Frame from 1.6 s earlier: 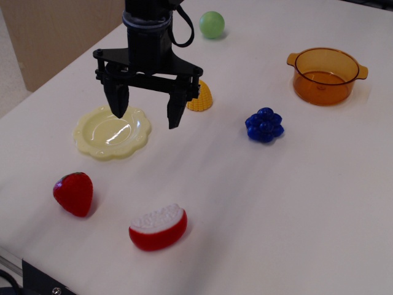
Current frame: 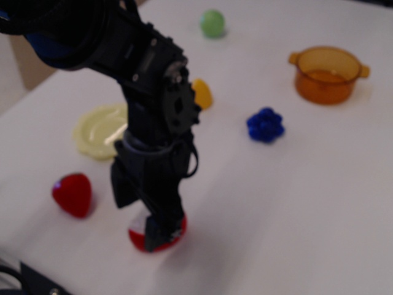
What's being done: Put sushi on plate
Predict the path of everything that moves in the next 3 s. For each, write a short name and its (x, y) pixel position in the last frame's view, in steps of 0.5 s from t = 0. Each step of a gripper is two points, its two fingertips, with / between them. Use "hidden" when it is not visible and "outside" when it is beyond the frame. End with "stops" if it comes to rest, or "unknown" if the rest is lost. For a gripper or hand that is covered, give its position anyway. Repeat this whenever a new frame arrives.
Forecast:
red and white toy sushi: (158, 228) (158, 228) (152, 192) (140, 150) (132, 140) (124, 131) (119, 125)
black robot gripper: (120, 206)/(150, 250) (129, 219)/(155, 257) (130, 192)/(158, 217) (118, 155)/(153, 170) (107, 143)/(147, 155) (96, 132)/(141, 140) (90, 125)/(137, 130)

